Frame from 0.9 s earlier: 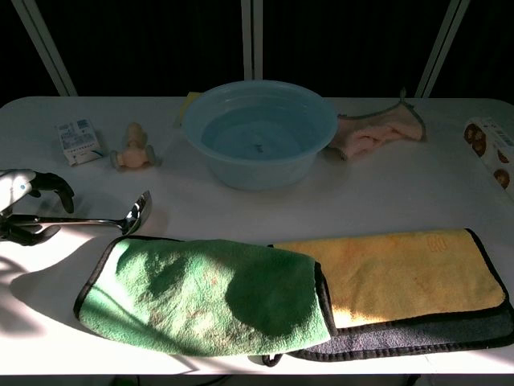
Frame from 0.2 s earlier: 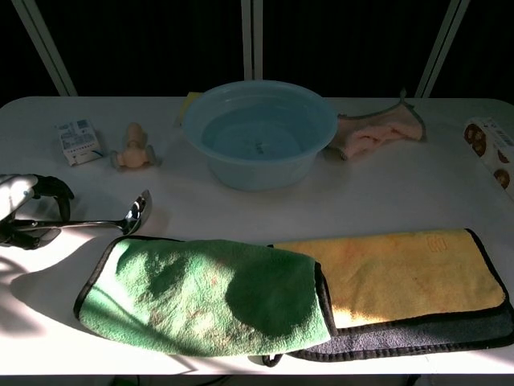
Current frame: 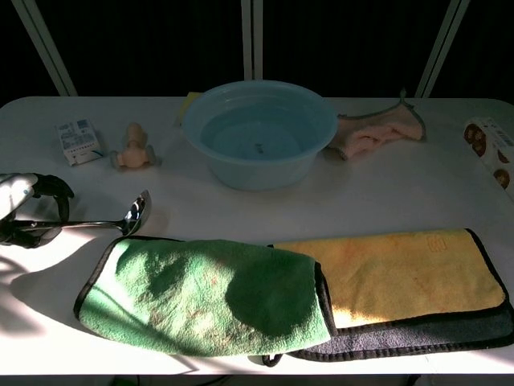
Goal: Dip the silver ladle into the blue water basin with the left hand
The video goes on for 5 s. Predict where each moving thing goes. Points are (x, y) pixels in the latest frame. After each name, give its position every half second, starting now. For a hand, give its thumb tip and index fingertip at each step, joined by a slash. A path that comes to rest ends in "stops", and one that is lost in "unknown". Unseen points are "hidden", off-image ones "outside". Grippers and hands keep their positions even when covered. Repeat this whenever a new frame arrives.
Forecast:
silver ladle: (87, 223) (93, 215) (97, 201) (105, 188) (117, 158) (149, 95) (194, 93) (224, 103) (227, 111) (233, 121) (233, 122)
left robot hand: (59, 229)/(64, 221) (60, 215)/(64, 207) (58, 198)/(62, 191) (63, 184)/(69, 177) (76, 151)/(81, 144) (103, 88)/(109, 79) (150, 84)/(158, 76) (187, 91)/(195, 83) (198, 97)/(206, 89) (204, 108)/(211, 99) (199, 108)/(206, 99)

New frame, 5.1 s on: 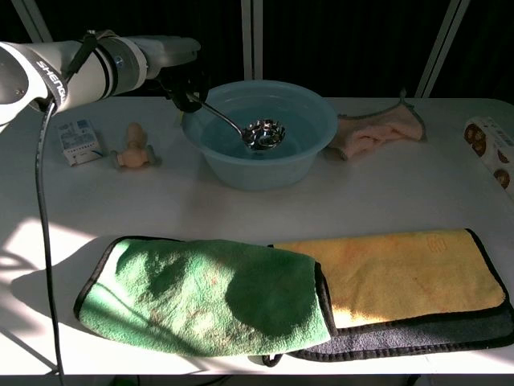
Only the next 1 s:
silver ladle: (232, 121) (225, 108) (222, 96)
left robot hand: (197, 107)/(204, 98) (190, 91)/(198, 83) (191, 78)/(199, 72)

